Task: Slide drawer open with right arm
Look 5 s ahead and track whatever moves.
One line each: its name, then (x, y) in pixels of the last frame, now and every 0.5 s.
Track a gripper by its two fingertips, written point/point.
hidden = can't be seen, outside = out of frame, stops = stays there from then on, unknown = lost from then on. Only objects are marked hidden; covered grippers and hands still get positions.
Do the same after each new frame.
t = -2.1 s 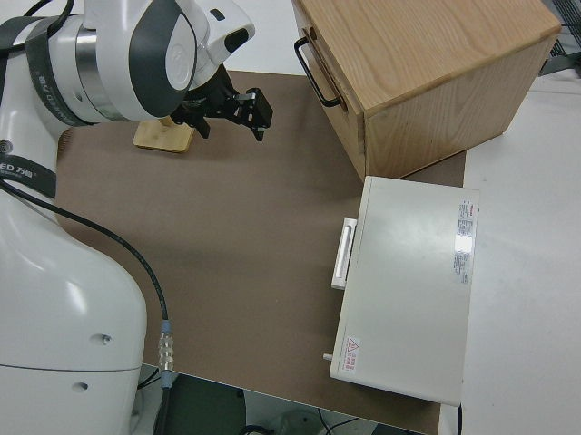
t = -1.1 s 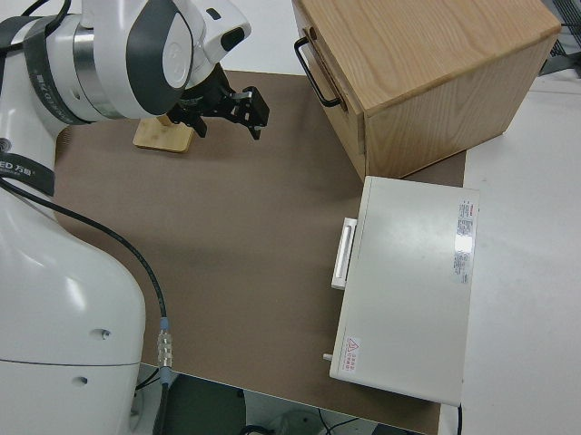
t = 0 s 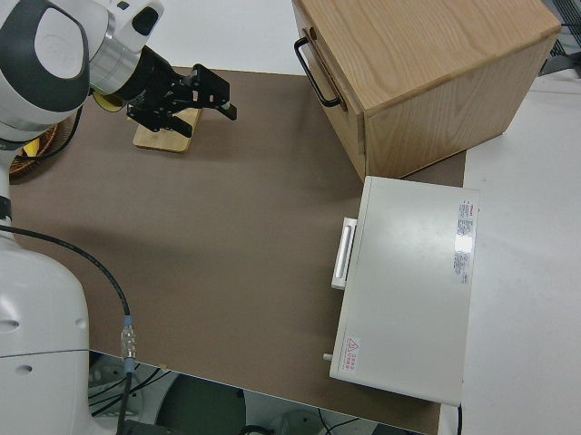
wooden drawer with black handle: (379, 53) (379, 53) (379, 53) (379, 53) (379, 53) (379, 53) (379, 53) (378, 53) (374, 55) (344, 68) (322, 77)
small green carton: hidden hidden hidden hidden hidden hidden hidden hidden hidden (320, 99) (303, 106)
black robot gripper: (234, 118)/(190, 135) (232, 99)/(206, 125) (230, 80)/(222, 115) (241, 61)/(243, 100) (264, 51)/(269, 88) (292, 52)/(298, 86) (303, 56)/(308, 81) (310, 59)/(314, 75) (312, 64)/(314, 72) (279, 77)/(282, 84) (256, 87)/(258, 94)

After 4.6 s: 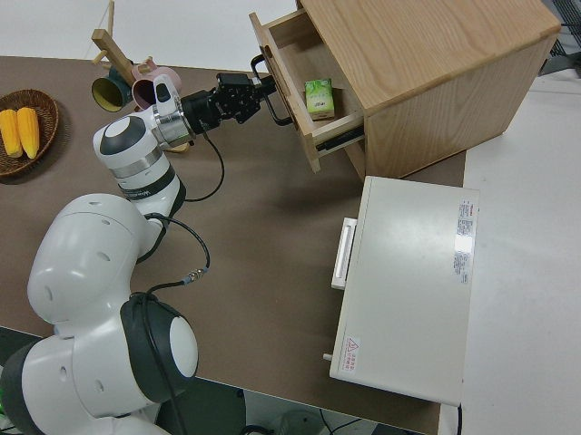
wooden drawer with black handle: (338, 71) (318, 79) (299, 88) (284, 95) (277, 100) (273, 102) stops
small green carton: (320, 99) (299, 108) (278, 116) (262, 124) (256, 130) (252, 133) stops
black robot gripper: (272, 80)/(275, 87) (252, 89)/(254, 96) (231, 98)/(234, 105) (214, 104)/(216, 113) (201, 104)/(207, 117) (194, 100)/(201, 123) (190, 95)/(194, 129) (172, 103)/(171, 132) (155, 111)/(148, 135) (151, 121)/(130, 134) (181, 127)/(136, 127)

